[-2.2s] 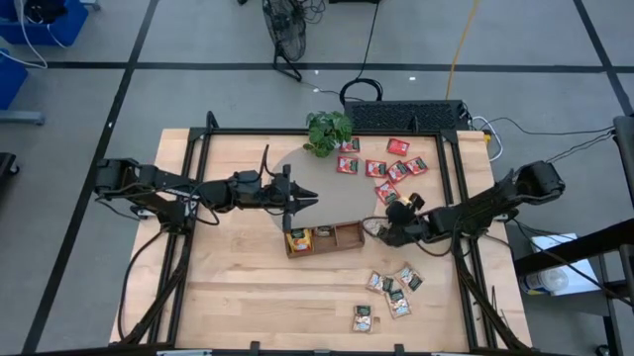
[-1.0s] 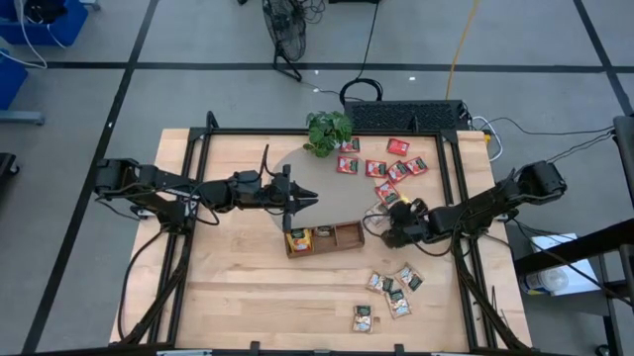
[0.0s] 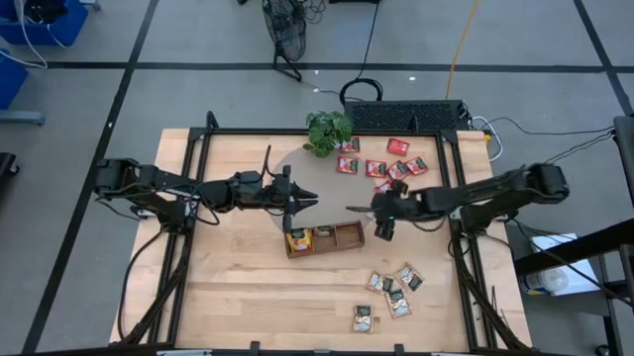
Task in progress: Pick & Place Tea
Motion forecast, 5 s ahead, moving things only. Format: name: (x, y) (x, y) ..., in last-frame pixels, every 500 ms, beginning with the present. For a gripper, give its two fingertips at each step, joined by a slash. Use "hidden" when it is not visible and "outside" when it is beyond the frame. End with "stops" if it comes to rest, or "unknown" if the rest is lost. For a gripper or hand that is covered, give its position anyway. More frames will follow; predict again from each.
beige and green tea bag: hidden hidden hidden hidden (345, 204) (344, 198) (340, 200) (339, 201) (330, 215) (324, 230) (325, 232)
robot's left gripper: (319, 196)/(319, 200) (319, 196)/(319, 201) (319, 196)/(319, 201) (320, 196)/(320, 200) (333, 194)/(334, 201) (336, 191)/(339, 202) (334, 185)/(338, 195) (337, 193)/(337, 193) (333, 210)/(333, 210) (323, 234)/(323, 234) (326, 235)/(326, 235)
robot's right gripper: (373, 216)/(377, 204) (376, 223)/(379, 212) (381, 222)/(381, 222) (356, 211)/(356, 211) (345, 208)/(345, 208) (344, 202)/(344, 202) (340, 204)/(340, 204) (338, 208)/(338, 206) (350, 211)/(355, 198) (368, 200)/(375, 188) (370, 200)/(377, 188)

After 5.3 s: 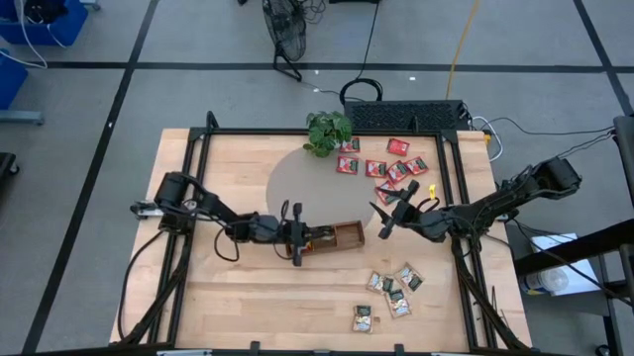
robot's left gripper: (326, 234)/(326, 234) (323, 233)/(323, 233) (322, 226)/(323, 231) (320, 218)/(322, 227) (327, 239)/(327, 240) (328, 239)/(328, 240) (324, 243)/(324, 243) (324, 234)/(324, 234) (330, 230)/(330, 233) (330, 216)/(330, 219) (317, 213)/(317, 215)
robot's right gripper: (370, 200)/(377, 188) (370, 200)/(377, 188) (370, 200)/(377, 188) (370, 200)/(377, 188) (370, 200)/(377, 188) (370, 200)/(377, 189) (370, 200)/(377, 189) (370, 200)/(377, 189) (370, 200)/(377, 189) (370, 248)/(371, 233) (405, 281)/(409, 267)

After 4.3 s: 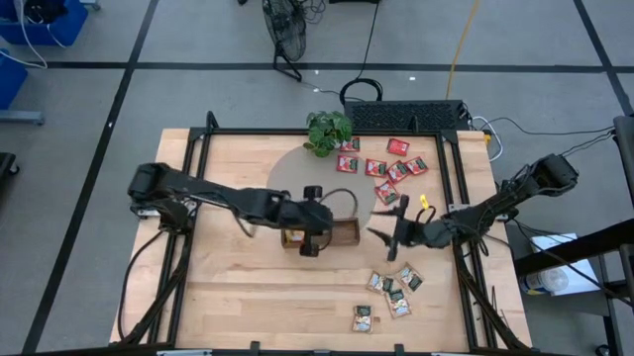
beige and green tea bag: (409, 278) (409, 276) (408, 275) (408, 273) (404, 274) (384, 257) (377, 248) hidden hidden hidden hidden
robot's left gripper: (333, 221)/(333, 223) (320, 210)/(320, 212) stops
robot's right gripper: (366, 227)/(370, 213) (391, 275)/(391, 258) (412, 276)/(419, 264) (411, 277)/(416, 266) (415, 265)/(415, 264) (388, 251)/(388, 251) (377, 231)/(377, 231) (356, 241)/(356, 238) (372, 259)/(376, 241) (380, 258)/(382, 249) (362, 252)/(362, 252)

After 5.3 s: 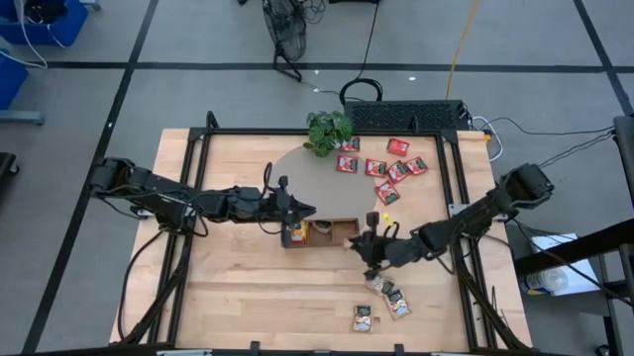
beige and green tea bag: (352, 243) (336, 222) (325, 229) (323, 214) (326, 200) (329, 194) (324, 198) (324, 197) (320, 193) (314, 234) (314, 238)
robot's left gripper: (317, 208)/(318, 211) (326, 212)/(327, 214) (327, 208)/(327, 210) (325, 200)/(325, 202) (325, 198)/(326, 200) (322, 195)/(326, 207) (322, 189)/(327, 205) (323, 196)/(324, 199) (313, 187)/(313, 187) (310, 233)/(310, 233) (311, 234)/(311, 234)
robot's right gripper: (343, 241)/(343, 240) (331, 219)/(331, 219) (317, 236)/(317, 236) (320, 210)/(320, 210) (324, 192)/(325, 192) (326, 188)/(326, 188) (322, 194)/(322, 194) (321, 199)/(322, 199) (325, 214)/(328, 210) (326, 233)/(326, 226) (318, 242)/(316, 233)

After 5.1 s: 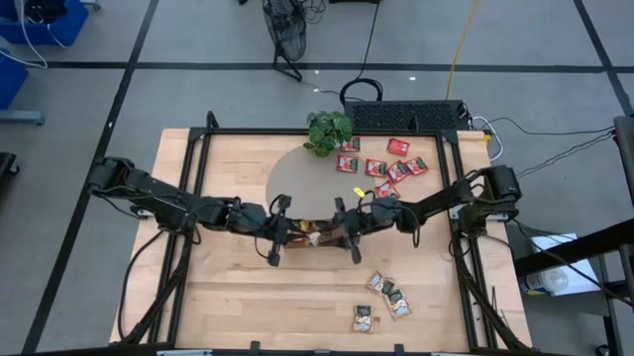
robot's right gripper: (319, 243)/(316, 233) (316, 238)/(314, 228) (314, 235)/(313, 231) (317, 233)/(317, 233) (327, 232)/(327, 232) (329, 233)/(329, 233) (322, 226)/(322, 226) (320, 227)/(320, 226) (320, 223)/(322, 215) (322, 239)/(322, 238) (320, 241)/(320, 241)

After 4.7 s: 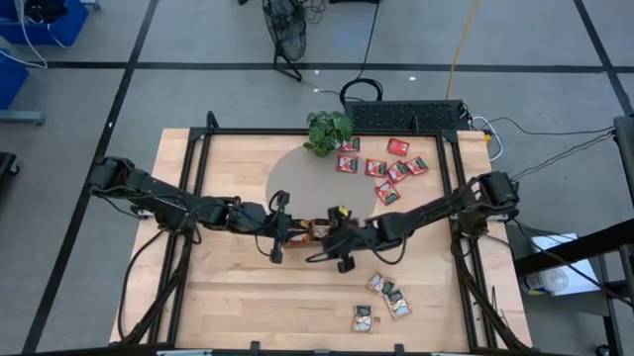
beige and green tea bag: (380, 284) (380, 284) (380, 284) (380, 284) (380, 284) (380, 284) (380, 283) (378, 281) (377, 279) (366, 264) (339, 239)
robot's right gripper: (321, 239)/(321, 239) (320, 238)/(320, 238) (321, 232)/(321, 232) (321, 240)/(321, 240) (364, 290)/(363, 286) (391, 286)/(395, 270) (386, 288)/(389, 276) (388, 288)/(389, 278) (391, 280)/(391, 279) (368, 269)/(368, 269) (338, 239)/(338, 239)

